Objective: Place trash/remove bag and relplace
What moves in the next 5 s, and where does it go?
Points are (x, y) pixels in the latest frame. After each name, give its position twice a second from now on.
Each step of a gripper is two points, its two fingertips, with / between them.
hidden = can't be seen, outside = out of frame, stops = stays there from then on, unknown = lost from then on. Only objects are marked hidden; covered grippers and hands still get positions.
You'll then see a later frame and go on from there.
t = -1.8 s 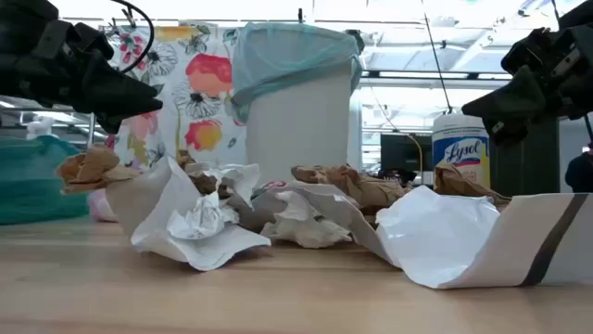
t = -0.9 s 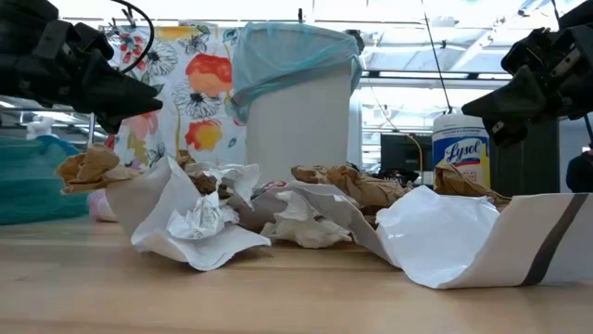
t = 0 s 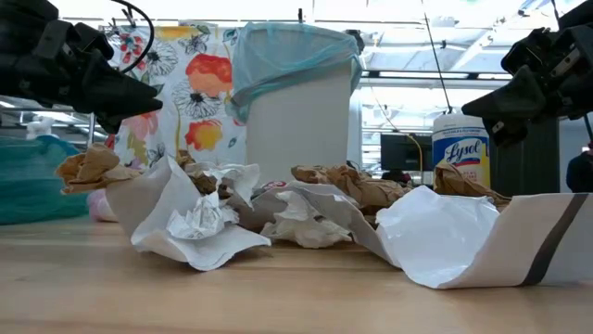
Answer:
robot's left gripper: (161, 108)/(156, 97) (161, 108)/(156, 97) (161, 108)/(156, 96) (161, 108)/(156, 97) (163, 107)/(158, 97) (164, 110)/(161, 97) (159, 102)/(157, 86) (146, 57)/(146, 44) (141, 99)/(153, 88) (118, 166)/(135, 159) (121, 217)/(139, 214)

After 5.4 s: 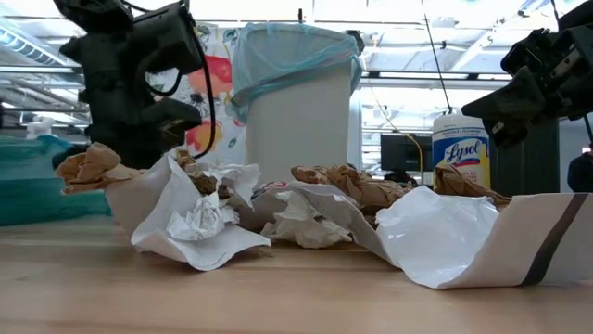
small brown paper scrap: (185, 172) (185, 172) (185, 172) (185, 172) (185, 172) (185, 172) (185, 172) (185, 172) (186, 173) (189, 180) (218, 128)
robot's left gripper: (137, 213)/(137, 213) (137, 72)/(137, 72) outside (275, 19)/(275, 18) (298, 40)/(303, 29) (263, 11)/outside outside (178, 30)/(194, 14) (189, 141)/(208, 129) (183, 186)/(204, 176) (231, 184)/(234, 181)

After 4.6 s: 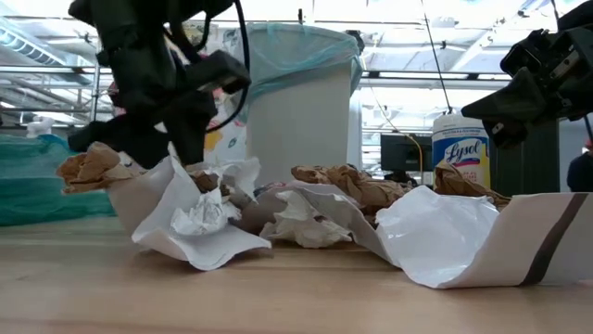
small brown paper scrap: (190, 181) (225, 114) (261, 47) (281, 8) (278, 8) hidden hidden hidden hidden hidden hidden
long twisted brown paper: (125, 176) (122, 189) (118, 203) (116, 211) stops
creased white paper sheet: (182, 214) (176, 216) (170, 218) stops
white sheet with black stripe: (486, 239) (496, 240) (506, 241) (511, 241) stops
robot's left gripper: (181, 197)/(201, 188) (239, 176)/(241, 175) (268, 57)/(268, 56) outside outside (268, 17)/(275, 9) outside (180, 20)/(196, 11) (174, 148)/(191, 143) (203, 182)/(217, 177) (206, 201)/(220, 198)

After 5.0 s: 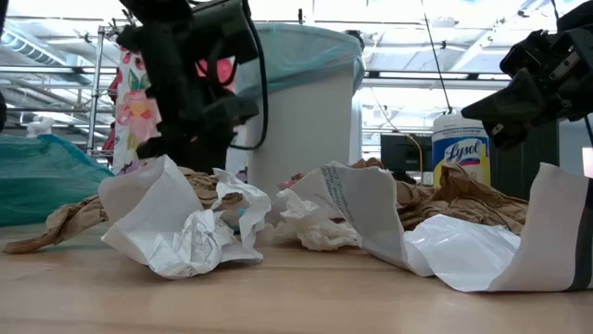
robot's left gripper: (206, 201)/(220, 198) (216, 206)/(232, 200) (221, 194)/(238, 187) (211, 214)/(226, 210) (200, 155)/(200, 155) (183, 14)/(183, 14) outside (295, 14)/(296, 12) (292, 21)/(297, 11) outside outside

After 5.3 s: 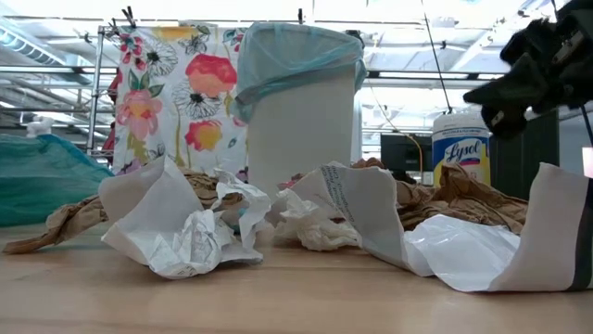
crumpled brown napkin: (476, 193) (476, 193) (476, 193) (480, 204) (484, 214) (488, 190) (469, 92) hidden hidden hidden hidden
robot's left gripper: outside (206, 54)/(215, 39) (158, 99)/(159, 88) (122, 113)/(119, 100) (118, 100)/(114, 85) (109, 101)/(104, 85) (109, 101)/(104, 85) (109, 101)/(105, 85) (124, 90)/(122, 75) (131, 86)/(131, 71) (130, 82)/(130, 67)
robot's right gripper: (463, 97)/(463, 97) (470, 55)/(469, 57) (446, 100)/(448, 108) (436, 148)/(445, 158) (456, 202)/(464, 205) (459, 187)/(459, 187) (437, 69)/(437, 69) outside outside (291, 26)/(296, 33) outside

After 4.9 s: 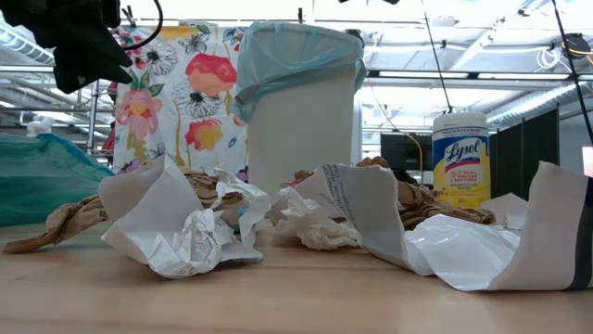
white and brown paper scrap: (506, 212) (506, 212) (506, 212) (506, 212) (511, 209) (503, 114) (452, 7) hidden hidden hidden hidden
robot's left gripper: (131, 82)/(131, 68) (126, 81)/(125, 65) (117, 81)/(115, 64) (116, 81)/(115, 63) (116, 81)/(115, 63) (116, 81)/(115, 63) (116, 80)/(116, 63) (127, 83)/(128, 67) (132, 81)/(133, 65) (137, 77)/(140, 60) (137, 78)/(138, 62)
robot's right gripper: outside/(339, 0) outside (526, 88)/(540, 91) (505, 190)/(517, 192) (500, 237)/(503, 237) (496, 138)/(496, 138) (420, 13)/(420, 13) (337, 11)/(337, 11) (305, 57)/(307, 59) (330, 19)/(335, 28) outside

